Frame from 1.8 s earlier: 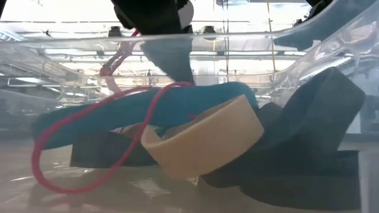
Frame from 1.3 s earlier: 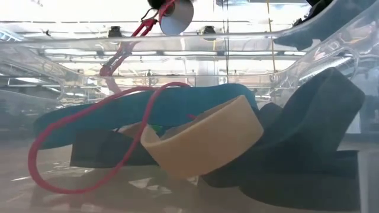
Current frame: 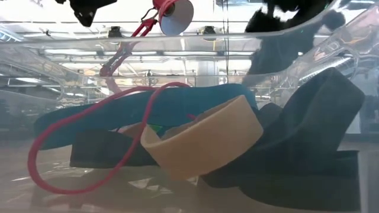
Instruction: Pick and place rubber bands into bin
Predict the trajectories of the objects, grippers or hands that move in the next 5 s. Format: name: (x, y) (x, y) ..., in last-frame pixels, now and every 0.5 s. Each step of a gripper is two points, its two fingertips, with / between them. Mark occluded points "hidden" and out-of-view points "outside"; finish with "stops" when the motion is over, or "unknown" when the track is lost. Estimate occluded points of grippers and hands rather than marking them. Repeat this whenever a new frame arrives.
orange rubber band: hidden hidden hidden hidden hidden (217, 12) (226, 1) (227, 38) (227, 74) (227, 102) (219, 86)
thin pink rubber band: (103, 134) (103, 134) (103, 134) (103, 134) (103, 134) (103, 134) (103, 134) (104, 135) (105, 135) (101, 137) (91, 141)
robot's left gripper: outside (116, 7)/outside (116, 7)/outside (116, 10)/outside (115, 11)/outside stops
robot's right gripper: (247, 86)/(244, 87) (239, 137)/(236, 135) (240, 148)/(238, 146) (242, 148)/(242, 148) (224, 117)/(224, 117) (211, 0)/(211, 0) outside outside (182, 12)/(182, 12) (203, 107)/(203, 107) (187, 84)/(185, 93)

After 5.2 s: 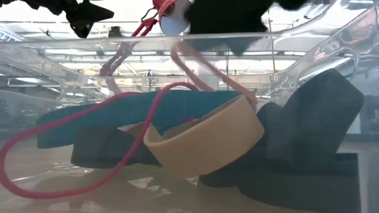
orange rubber band: (214, 77) (224, 111) stops
robot's left gripper: (115, 13)/outside (115, 13)/outside (115, 14)/outside (126, 62)/(121, 55) (139, 116)/(135, 117) (144, 142)/(140, 144) (143, 145)/(142, 145) (147, 143)/(146, 144) (158, 91)/(158, 91) outside outside
robot's right gripper: (186, 43)/(181, 65) outside outside outside outside outside/(246, 5) outside/(246, 6) outside/(247, 6) stops

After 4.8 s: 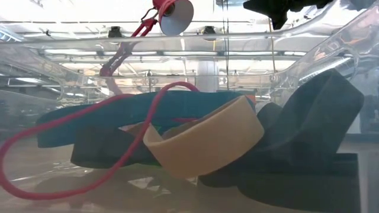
thin teal rubber band: hidden hidden hidden (147, 87) (149, 88) (154, 97) hidden hidden hidden hidden hidden
robot's left gripper: outside outside outside (157, 88)/(157, 87) (164, 85)/(164, 83) (163, 91)/(162, 76) outside outside outside outside (104, 6)/outside
robot's right gripper: outside/(246, 5) (254, 15)/(251, 25) (261, 17)/(256, 28) (261, 17)/(256, 28) (261, 17)/(256, 28) (261, 17)/(256, 28) (261, 17)/(256, 28) (260, 15)/(256, 28) (245, 11)/(245, 23) (252, 75)/(259, 78) (266, 120)/(275, 120)

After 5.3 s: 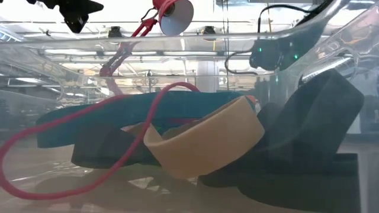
orange rubber band: hidden hidden hidden hidden hidden hidden hidden hidden (216, 87) (223, 91) (231, 96)
robot's left gripper: (104, 6)/outside (104, 6)/outside (104, 6)/outside (104, 6)/outside (104, 6)/outside (104, 6)/outside (104, 6)/outside (104, 12)/outside stops
robot's right gripper: (267, 129)/(275, 130) (274, 140)/(282, 141) (281, 143)/(281, 143) (265, 124)/(265, 124) (241, 33)/(241, 33) outside outside (219, 32)/(219, 32) (223, 88)/(222, 89) (238, 50)/(222, 65) outside

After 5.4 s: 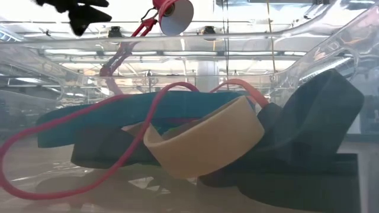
thin teal rubber band: hidden hidden hidden hidden hidden hidden (134, 28) hidden hidden (121, 9) (127, 85)
robot's left gripper: (113, 19)/(110, 6) (133, 82)/(129, 83) (146, 119)/(143, 119) (145, 137)/(143, 139) (144, 141)/(143, 141) (152, 118)/(152, 118) (149, 22)/(149, 21) outside outside outside (124, 85)/(124, 84)
robot's right gripper: outside outside outside outside outside outside outside outside (263, 4)/(259, 17) (266, 4)/(261, 18) (269, 14)/(264, 27)

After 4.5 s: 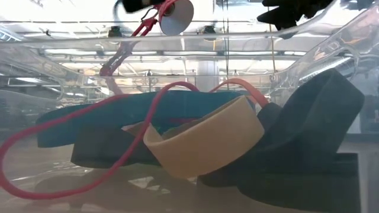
thin teal rubber band: (121, 9) (127, 85) (119, 98) stops
robot's left gripper: outside (124, 85)/(124, 84) (131, 86)/(129, 79) (157, 3)/outside outside outside (85, 18)/outside (86, 43)/(78, 28) (92, 60)/(85, 46) (97, 61)/(90, 51) (97, 61)/(90, 51)
robot's right gripper: (266, 4)/(261, 18) (269, 14)/(264, 27) (269, 14)/(264, 27) (271, 2)/(266, 15) outside (302, 6)/(296, 18) (307, 9)/(300, 20) (303, 20)/(296, 31) (302, 28)/(295, 38) (302, 51)/(295, 59) (303, 65)/(297, 71)

